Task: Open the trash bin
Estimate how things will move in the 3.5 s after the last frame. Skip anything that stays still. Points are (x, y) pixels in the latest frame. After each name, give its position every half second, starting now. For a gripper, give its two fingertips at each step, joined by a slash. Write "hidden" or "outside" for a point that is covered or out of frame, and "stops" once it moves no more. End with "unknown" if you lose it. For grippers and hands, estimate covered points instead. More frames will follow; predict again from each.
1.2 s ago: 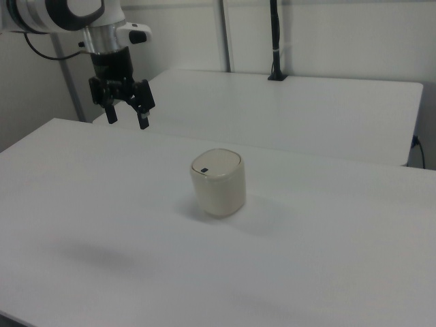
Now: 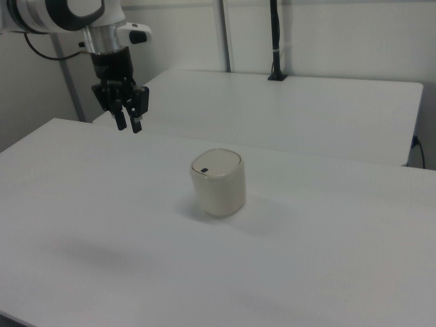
small cream trash bin lid: (217, 162) (217, 162) (217, 162) (217, 162) (217, 162) (217, 163) (221, 150) (226, 138)
gripper: (139, 131)/(124, 129) (148, 129)/(148, 129) (180, 141)/(180, 140) (199, 157)/(199, 157) (207, 168)/(207, 168) (207, 169)/(207, 168) (207, 156)/(206, 156) (162, 136)/(161, 136)

